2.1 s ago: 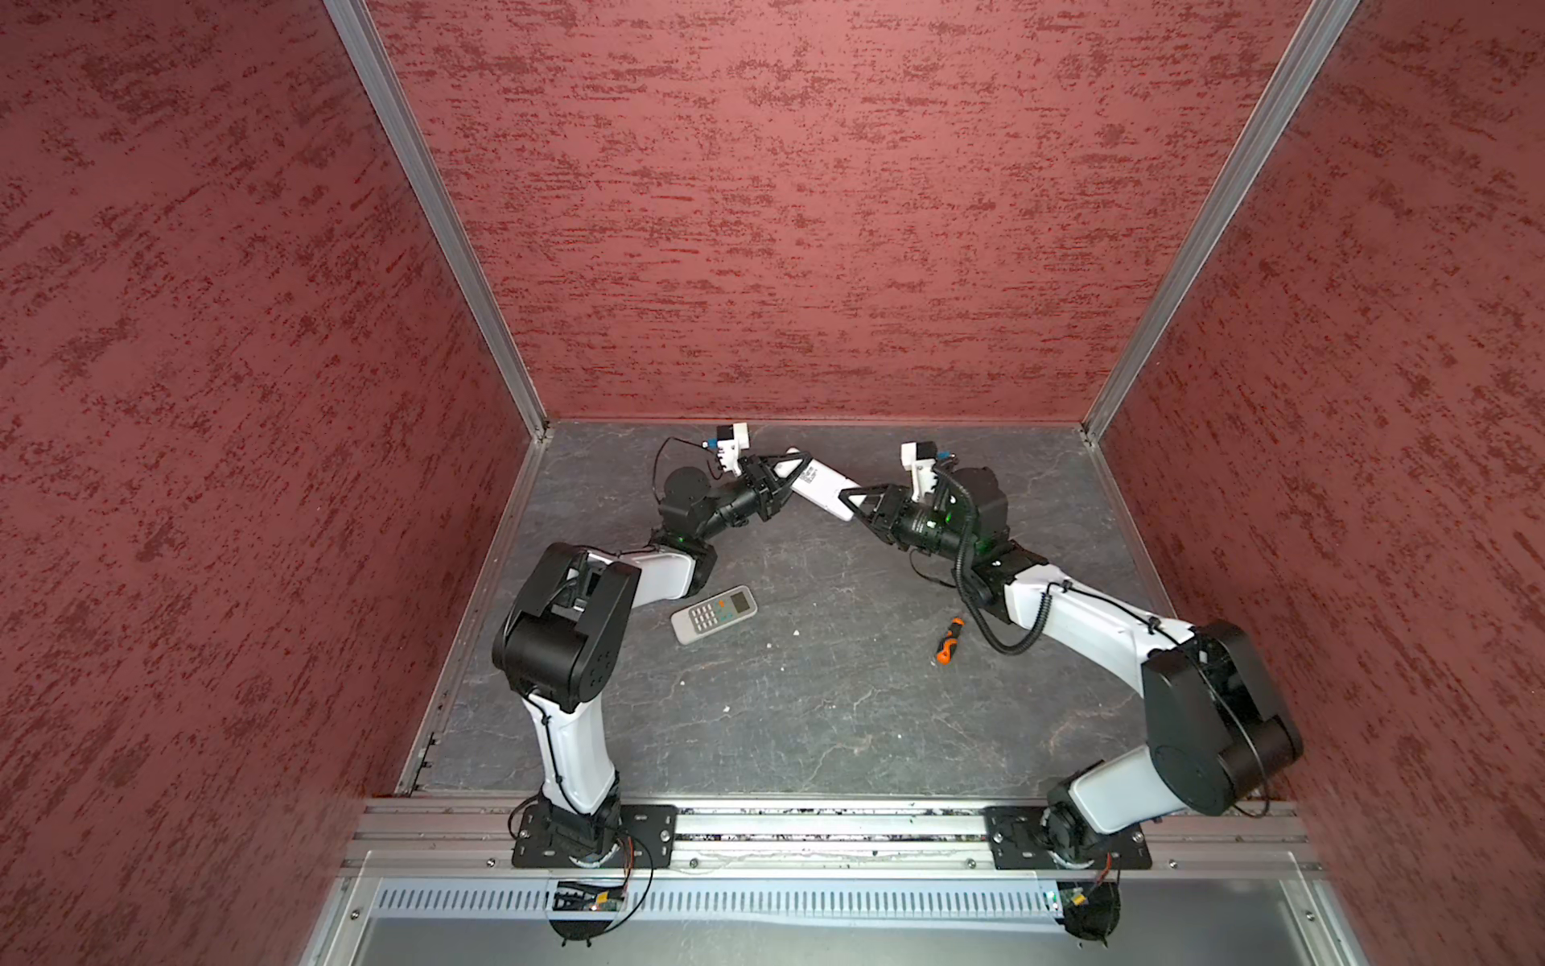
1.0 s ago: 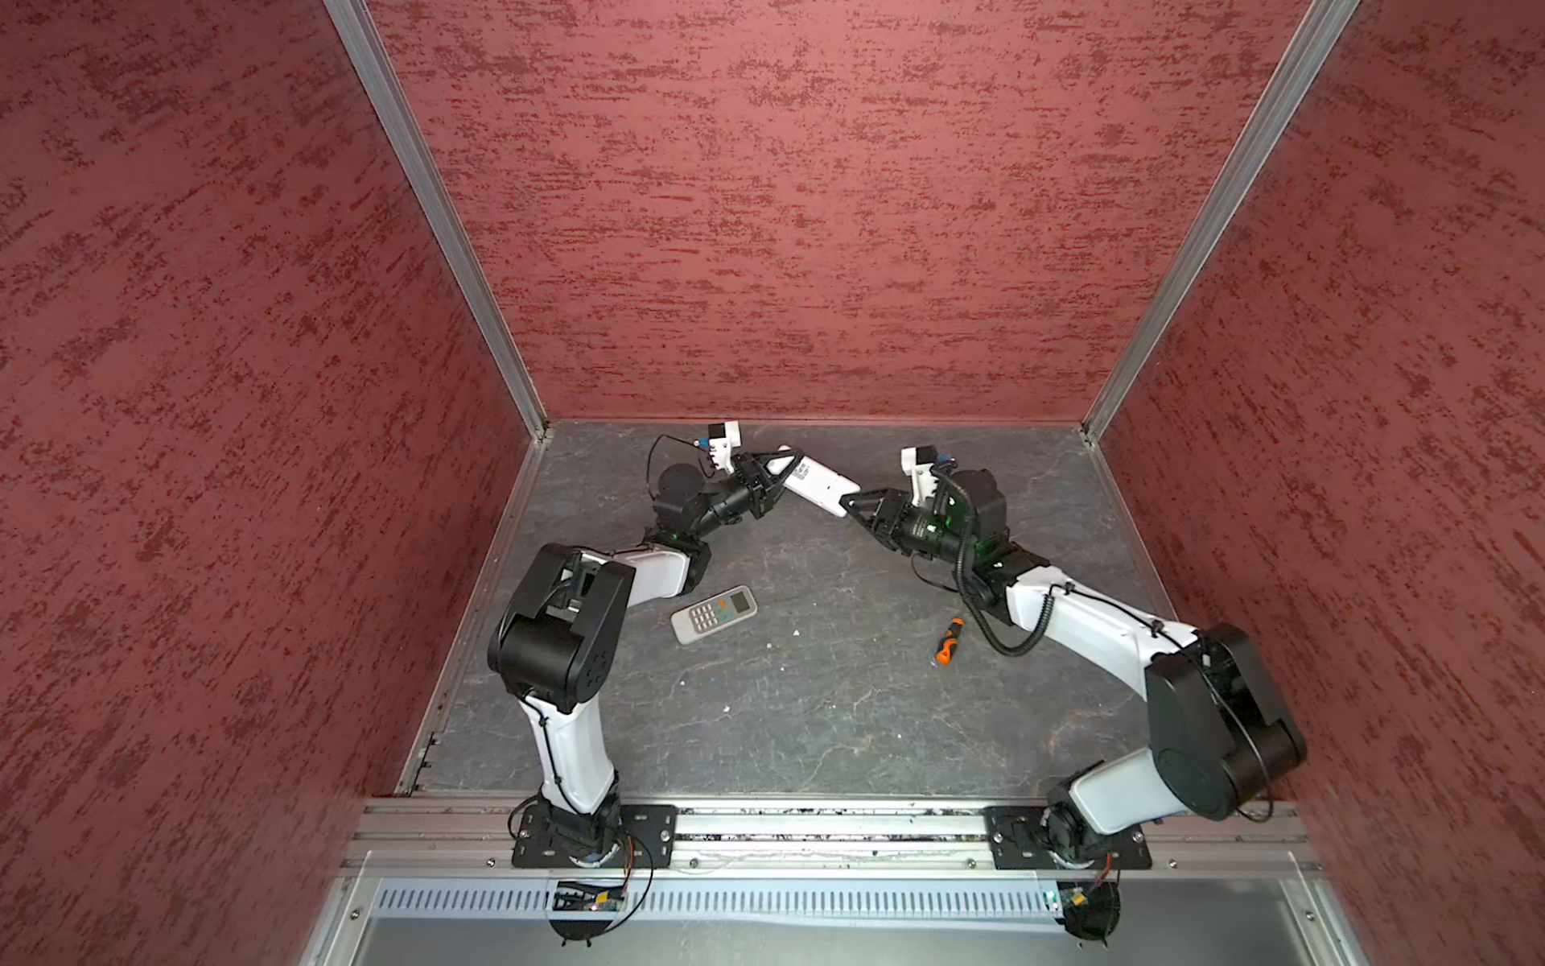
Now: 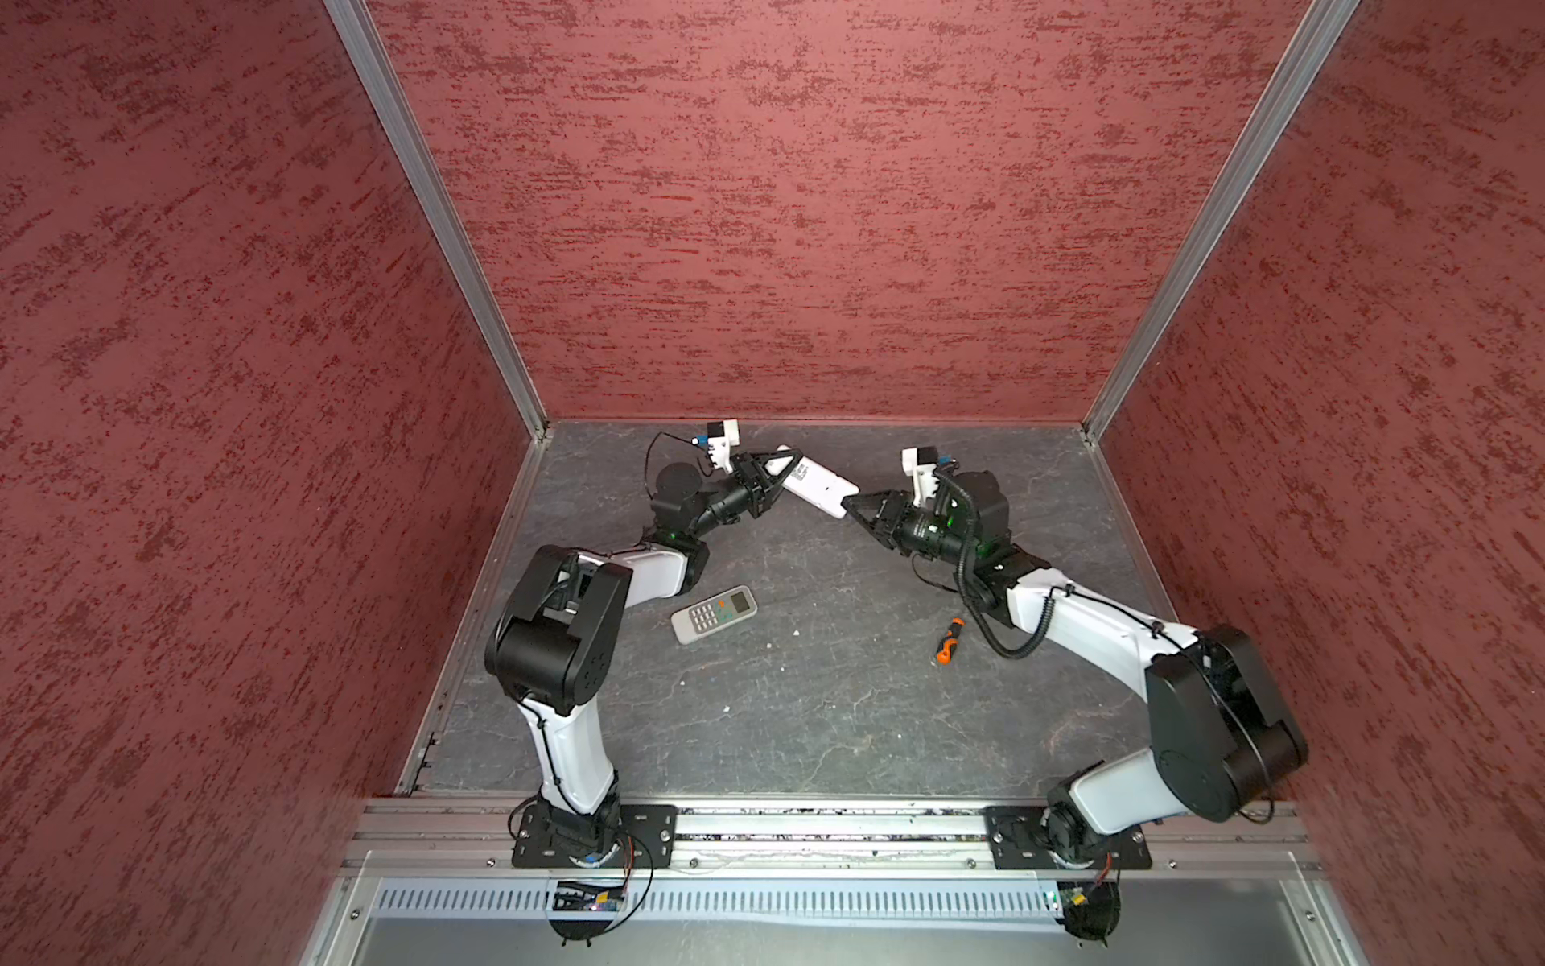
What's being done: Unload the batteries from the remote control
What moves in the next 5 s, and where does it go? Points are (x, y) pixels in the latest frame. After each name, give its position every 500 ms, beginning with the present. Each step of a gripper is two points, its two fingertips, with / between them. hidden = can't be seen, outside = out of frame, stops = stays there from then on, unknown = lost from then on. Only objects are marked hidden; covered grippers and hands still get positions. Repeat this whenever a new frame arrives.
white remote control: (814, 481) (811, 485) (813, 486) (815, 487) (814, 490) (825, 528) (836, 565) (849, 597) (854, 625) (848, 638) (842, 648)
small white battery cover: (842, 497) (840, 502) (841, 502) (842, 502) (842, 497) hidden hidden hidden (925, 560) stops
robot's left gripper: (799, 457)/(799, 452) (798, 462)/(799, 458) (804, 465)/(805, 460) (803, 464)/(804, 459) (802, 468)/(803, 463) (803, 479)/(805, 475) (825, 540)/(828, 536) (841, 573)/(845, 569) (847, 600)/(852, 596) (839, 617)/(845, 614) (823, 633)/(837, 625)
robot's right gripper: (844, 500)/(848, 504) (843, 501)/(847, 504) (842, 501)/(846, 506) (840, 499)/(843, 502) (840, 495)/(841, 497) (854, 476)/(855, 477) (903, 496)/(906, 497) (924, 548)/(927, 549) (918, 550)/(931, 553) (918, 538)/(937, 543) (928, 542)/(948, 549)

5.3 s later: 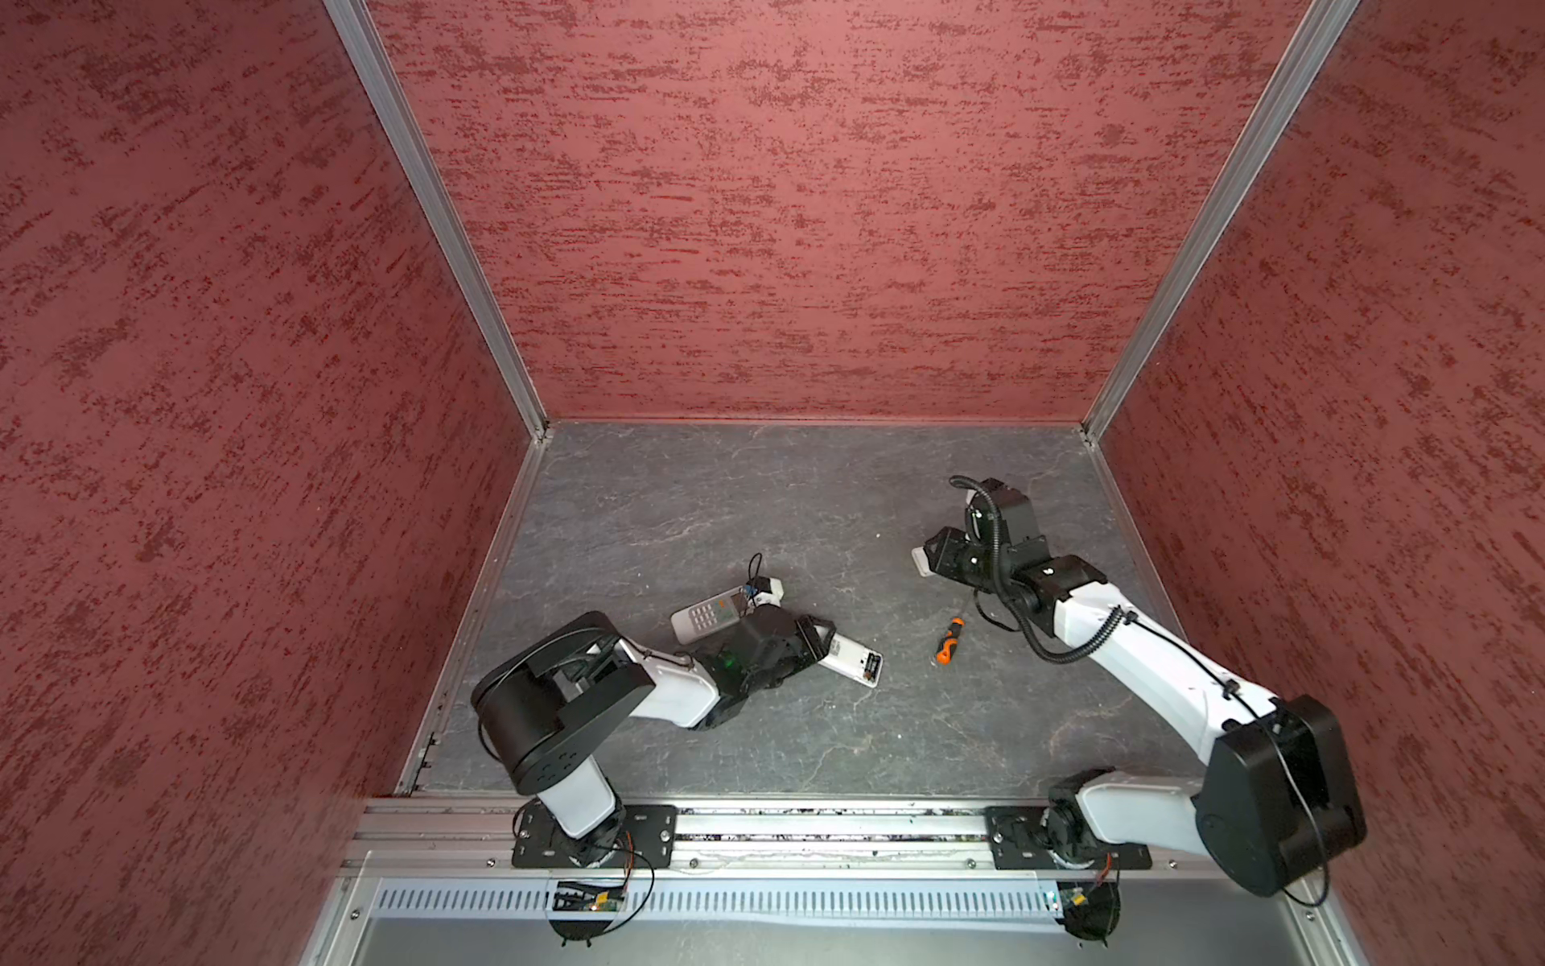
orange and black screwdriver: (951, 635) (951, 635) hidden hidden hidden (860, 563) (849, 563) (849, 563) (848, 559) (850, 552) (852, 544)
robot's left gripper: (814, 637)/(834, 626) (793, 646)/(818, 632) (781, 636)/(809, 622) (778, 618)/(805, 603) (807, 556)/(831, 542) (840, 559)/(861, 548) (849, 553)/(858, 548) (852, 552)/(858, 549) (854, 550)/(859, 546) (848, 542)/(853, 538) (841, 513)/(844, 508)
robot's right gripper: (925, 545)/(946, 553) (929, 593)/(954, 603) (940, 626)/(967, 637) (945, 647)/(956, 651) (910, 610)/(923, 611) (857, 593)/(868, 589) (851, 593)/(863, 587) (855, 593)/(867, 587) (855, 590)/(868, 584) (843, 585)/(876, 572) (861, 570)/(887, 570)

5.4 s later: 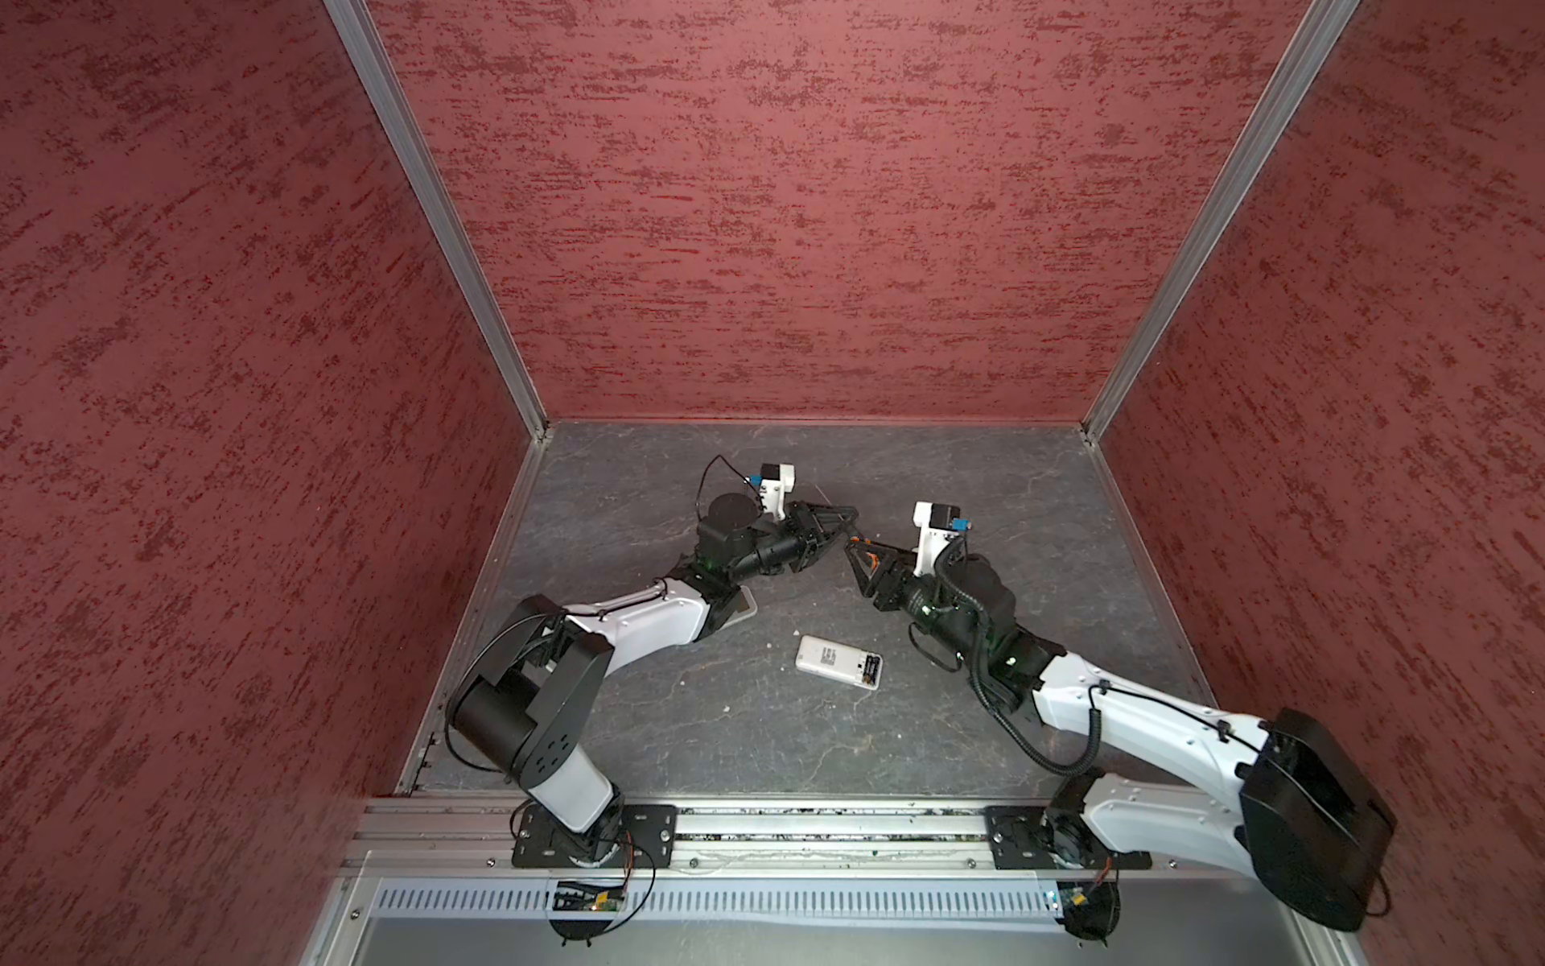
orange and black screwdriver: (855, 539) (856, 537) (857, 534) (857, 534) (863, 543) (880, 563) (924, 594) (939, 648) (926, 688) (912, 702) (910, 700)
robot's left gripper: (853, 518)/(856, 512) (858, 519)/(862, 514) (858, 521)/(861, 515) (858, 520)/(861, 515) (857, 523)/(860, 518) (840, 519)/(848, 508) (797, 592)/(819, 582) (812, 617)/(837, 616) (823, 613)/(847, 612) stops
robot's right gripper: (849, 542)/(870, 544) (852, 531)/(866, 533) (854, 531)/(864, 533) (854, 530)/(863, 531) (856, 533)/(865, 534) (863, 544)/(873, 545) (908, 583)/(921, 585) (931, 642)/(946, 643) (906, 694)/(921, 694) (896, 712)/(910, 712) (898, 705)/(912, 704)

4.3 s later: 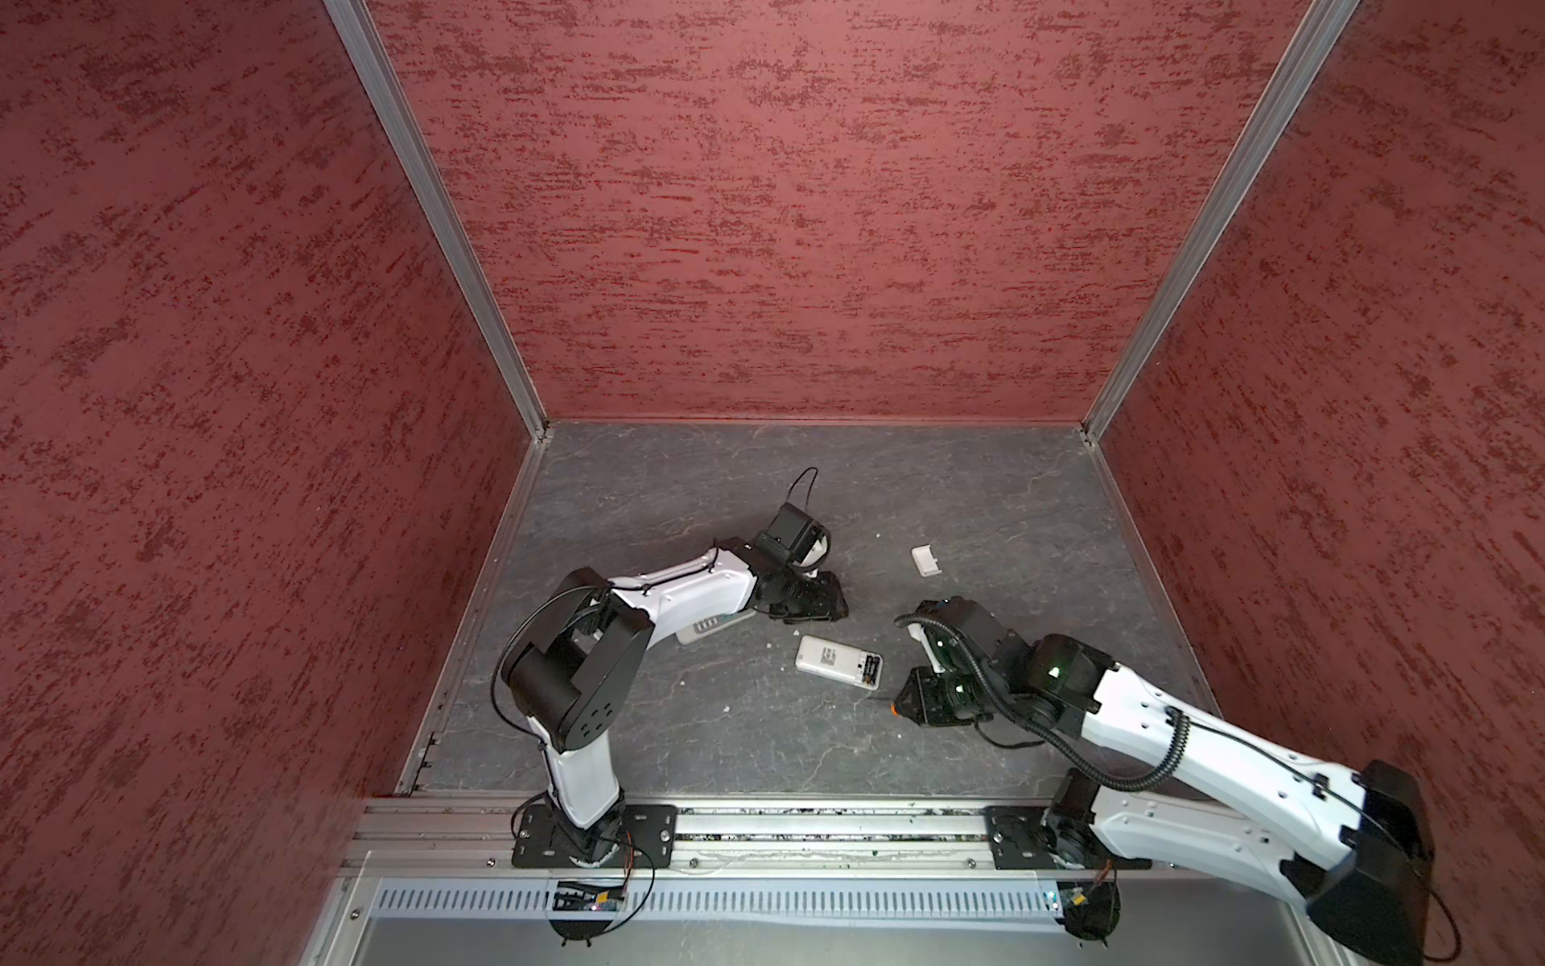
orange and black screwdriver: (912, 703) (910, 700) hidden hidden hidden hidden hidden hidden (893, 642) stops
robot's left gripper: (824, 613)/(847, 612) (825, 612)/(849, 611) (825, 614)/(850, 613) (813, 632)/(840, 632) (806, 637)/(847, 646) (802, 656)/(842, 685) stops
robot's right gripper: (896, 708)/(910, 707) (897, 707)/(911, 706) (900, 700)/(915, 699) (897, 687)/(912, 685) (897, 669)/(912, 666) (913, 667)/(928, 664) (912, 664)/(927, 661) (906, 661)/(921, 656) (902, 657)/(916, 652) stops

